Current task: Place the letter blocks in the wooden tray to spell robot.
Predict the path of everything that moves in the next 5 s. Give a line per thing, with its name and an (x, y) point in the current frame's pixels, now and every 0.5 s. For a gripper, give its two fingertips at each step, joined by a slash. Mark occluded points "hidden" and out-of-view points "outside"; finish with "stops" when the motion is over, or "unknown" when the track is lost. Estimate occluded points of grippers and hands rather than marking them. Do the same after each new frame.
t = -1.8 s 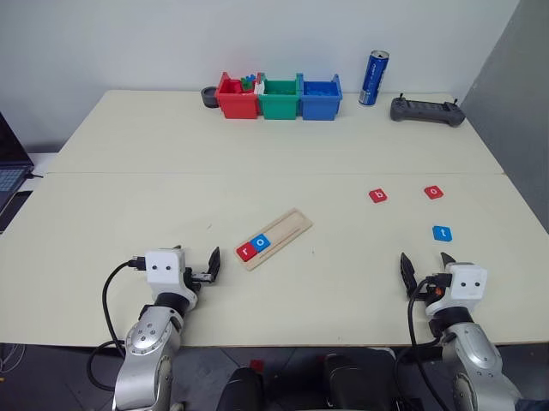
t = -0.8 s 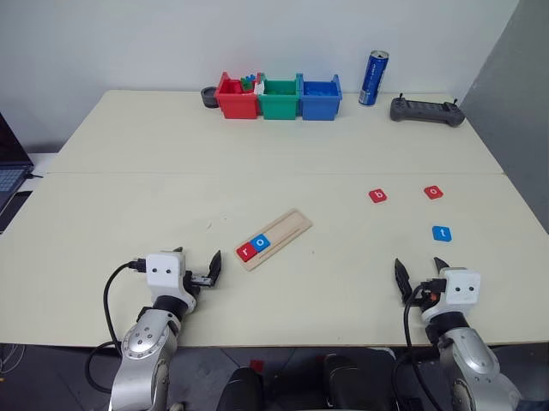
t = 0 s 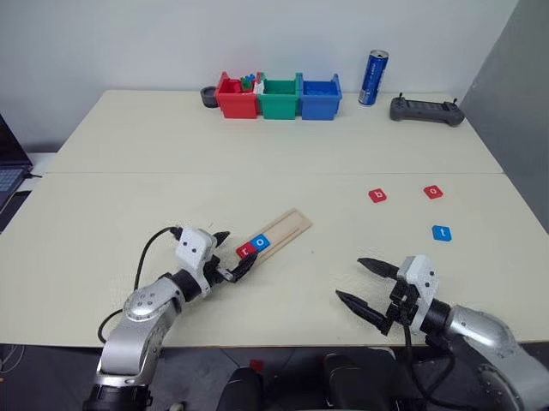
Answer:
wooden tray: (273, 239) (274, 238) (277, 239) (281, 242) (303, 257) (324, 272) (317, 279) stops
red letter r block: (246, 252) (248, 252) (252, 251) (255, 254) (274, 259) (293, 264) (285, 271) (284, 272) (285, 272) (286, 265) (287, 262)
blue letter o block: (260, 242) (262, 242) (265, 242) (269, 246) (290, 256) (311, 267) (303, 273) (303, 274) (304, 274) (304, 270) (304, 268)
left gripper: (230, 232)/(258, 252) (246, 239)/(270, 262) (249, 240)/(271, 262) (252, 243)/(269, 267) (276, 248)/(283, 276) (300, 253)/(296, 284) (293, 259)/(287, 291) (292, 260)/(287, 293) (292, 259)/(288, 295) (273, 244)/(278, 279) (265, 239)/(273, 276)
right gripper: (335, 290)/(357, 259) (331, 310)/(347, 271) (330, 313)/(344, 271) (331, 314)/(343, 270) (356, 315)/(368, 272) (380, 317)/(394, 274) (383, 307)/(398, 267) (381, 306)/(396, 265) (381, 304)/(396, 265) (384, 286)/(404, 252) (399, 262)/(426, 238)

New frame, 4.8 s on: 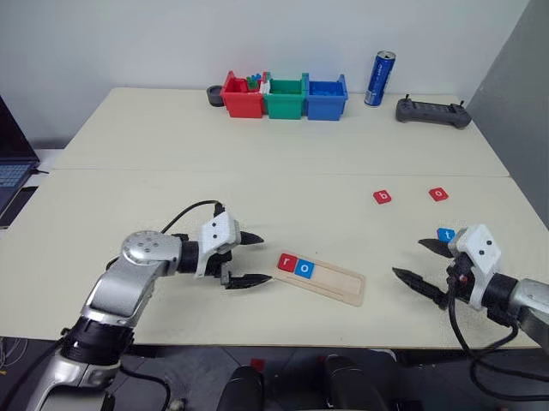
left gripper: (264, 241)/(272, 277) (266, 236)/(274, 274) (267, 232)/(276, 271) (267, 229)/(277, 269) (265, 229)/(275, 269) (264, 229)/(275, 268) (263, 223)/(274, 261) (254, 228)/(266, 265) (250, 238)/(261, 277) (255, 238)/(265, 278) (256, 242)/(266, 282)
right gripper: (392, 267)/(418, 241) (411, 255)/(440, 233) (429, 242)/(461, 224) (439, 230)/(475, 215) (439, 220)/(476, 207) (436, 216)/(474, 203) (412, 215)/(449, 202) (359, 215)/(389, 198) (355, 222)/(379, 203) (353, 200)/(379, 184) (357, 202)/(379, 188)

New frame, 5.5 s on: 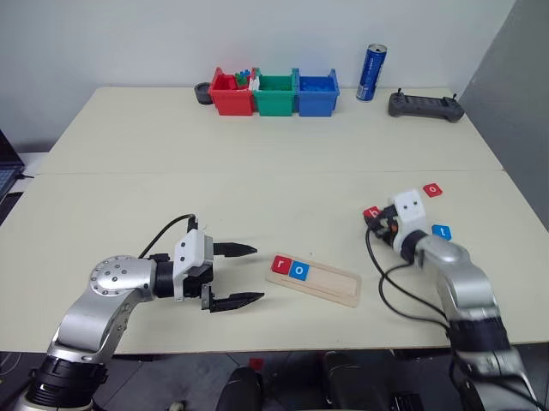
red letter b block: (372, 213) (390, 268) (391, 269) (393, 270) (393, 271) (389, 270) (336, 268) (321, 272) stops
left gripper: (257, 251)/(265, 294) (262, 262)/(263, 307) (263, 261)/(266, 306) (268, 259)/(271, 305) (270, 258)/(274, 305) (270, 258)/(274, 303) (258, 253)/(262, 297) (256, 254)/(259, 298) (256, 253)/(260, 298) (258, 253)/(262, 296) (262, 250)/(266, 293)
right gripper: (365, 219)/(382, 210) (384, 273)/(401, 267) (384, 276)/(398, 260) (385, 280)/(395, 252) (387, 285)/(391, 252) (386, 278)/(388, 260) (333, 277)/(338, 258) (318, 280)/(324, 261) (315, 284)/(322, 261) (316, 295)/(325, 258) (334, 307)/(339, 278)

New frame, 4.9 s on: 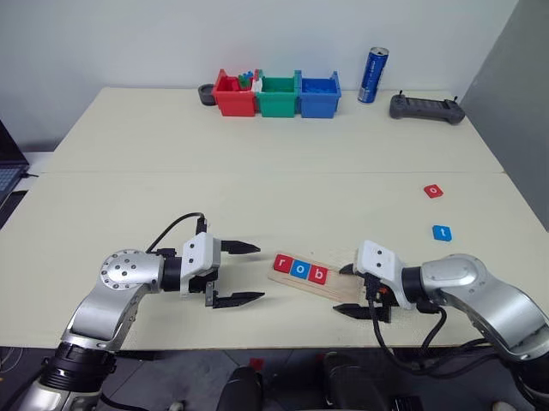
red letter r block: (283, 264) (283, 264) (283, 264) (281, 266) (282, 266) (282, 266) (277, 266) (276, 265) stops
red letter b block: (318, 275) (318, 275) (318, 275) (318, 272) (318, 272) (318, 272) (311, 271) stops
red letter o block: (433, 191) (433, 191) (433, 191) (433, 191) (436, 193) (435, 192) (435, 192) (435, 192) hidden (429, 189) (420, 201)
right gripper: (333, 307)/(339, 271) (338, 307)/(341, 303) (340, 311)/(341, 307) (341, 302)/(343, 299) (332, 268)/(334, 265) (327, 272)/(329, 269) (320, 272)/(322, 268) (343, 234)/(351, 221) (378, 208)/(396, 193) (408, 194)/(432, 181) (409, 208)/(430, 196)

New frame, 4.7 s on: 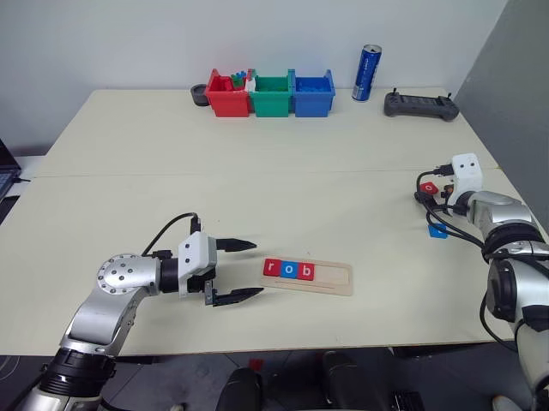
red letter o block: (429, 188) (414, 210) (400, 231) (393, 252) (396, 265) (398, 266) (400, 267) (399, 268) (392, 270) (394, 271) (359, 273)
left gripper: (257, 246)/(264, 289) (257, 247)/(264, 291) (257, 249)/(264, 293) (264, 243)/(270, 287) (273, 235)/(280, 279) (272, 238)/(279, 282) (271, 240)/(278, 284) (270, 242)/(276, 286) (268, 243)/(274, 287) (270, 241)/(277, 285) (262, 244)/(269, 287)
right gripper: (416, 194)/(438, 182) (405, 217)/(424, 205) (394, 239)/(411, 228) (386, 260)/(404, 250) (383, 257)/(409, 245) (384, 253)/(406, 228) (385, 265)/(396, 245) (384, 276)/(387, 258) (377, 281)/(382, 254) (389, 281)/(395, 256) (356, 282)/(359, 260)

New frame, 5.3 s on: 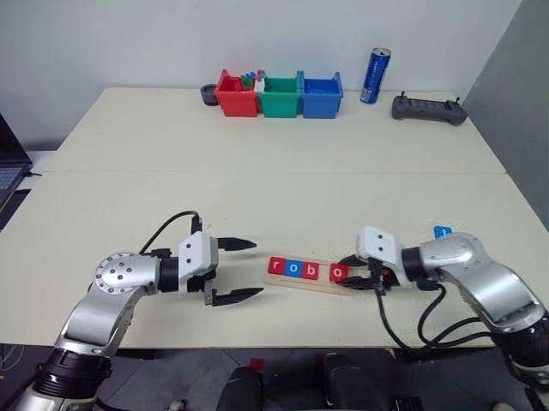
red letter o block: (339, 273) (330, 271) (327, 272) (326, 275) (325, 275) (326, 274) (326, 272) (326, 272) (324, 272) stops
right gripper: (335, 283)/(338, 263) (327, 280)/(330, 261) (325, 282)/(328, 262) (323, 290)/(327, 261) (324, 289)/(326, 284) (317, 283)/(319, 279) (316, 278)/(318, 275) (335, 278)/(336, 275) (333, 274)/(335, 271) (329, 269)/(332, 265) (409, 220)/(442, 212)

